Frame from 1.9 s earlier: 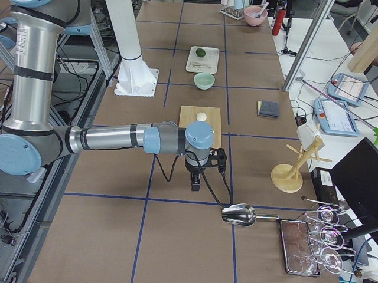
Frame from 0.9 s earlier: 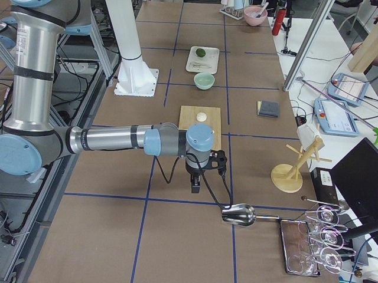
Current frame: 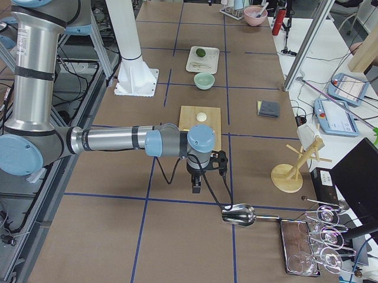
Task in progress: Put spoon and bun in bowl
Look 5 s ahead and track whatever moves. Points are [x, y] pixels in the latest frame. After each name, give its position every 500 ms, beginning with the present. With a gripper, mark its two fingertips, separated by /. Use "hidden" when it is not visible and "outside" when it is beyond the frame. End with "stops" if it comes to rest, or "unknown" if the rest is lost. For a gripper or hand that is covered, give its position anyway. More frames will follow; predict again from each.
white spoon: [201, 64] [201, 64] [201, 64] [201, 64] [201, 64] [201, 64] [201, 64] [202, 65] [204, 67] [206, 72] [208, 78]
robot's left gripper: [214, 6]/[210, 8] [215, 24]/[210, 26] [211, 47]/[207, 50] [208, 58]/[205, 64] [208, 60]/[205, 66] [206, 63]/[203, 68] [205, 65]/[202, 69] [204, 67]/[203, 68] [206, 68]/[205, 69] [210, 74]/[209, 75] [211, 77]/[209, 79]
robot's right gripper: [195, 169]/[195, 189] [196, 167]/[198, 187] [196, 165]/[199, 185] [196, 165]/[199, 184] [196, 165]/[198, 184] [195, 164]/[198, 184] stops

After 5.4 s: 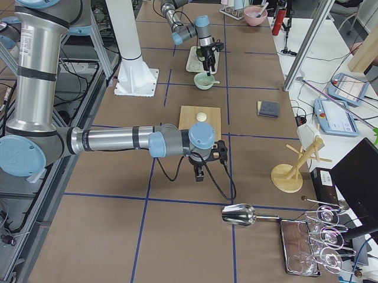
round white bun: [201, 117] hidden hidden hidden [201, 117] [201, 117] [201, 117] [202, 107] [204, 89] [204, 78] [201, 79]
robot's left gripper: [213, 72]/[209, 76] [229, 50]/[226, 55] [228, 34]/[225, 39] [228, 22]/[223, 27] [227, 19]/[221, 24] stops
robot's right gripper: [195, 157]/[198, 176] [202, 140]/[202, 156] [204, 112]/[202, 125] [201, 107]/[199, 119] [201, 110]/[200, 121] [201, 112]/[200, 122] [201, 114]/[201, 120] [202, 111]/[202, 114] [205, 89]/[204, 92] [204, 73]/[203, 76] [203, 74]/[201, 79]

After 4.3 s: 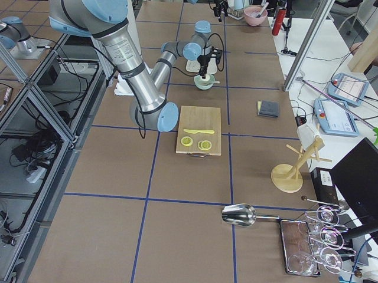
robot's left gripper: [226, 18]/[220, 23] [226, 18]/[220, 23] [226, 18]/[220, 23] [227, 13]/[220, 18] outside outside outside outside outside stops
robot's right gripper: [205, 76]/[204, 79] [203, 74]/[202, 78] [203, 73]/[200, 80] [207, 77]/[204, 88] [210, 107]/[210, 121] [208, 143]/[210, 160] [206, 168]/[210, 187] [208, 169]/[212, 188] [207, 166]/[211, 186] [209, 167]/[213, 186] [214, 167]/[217, 187]

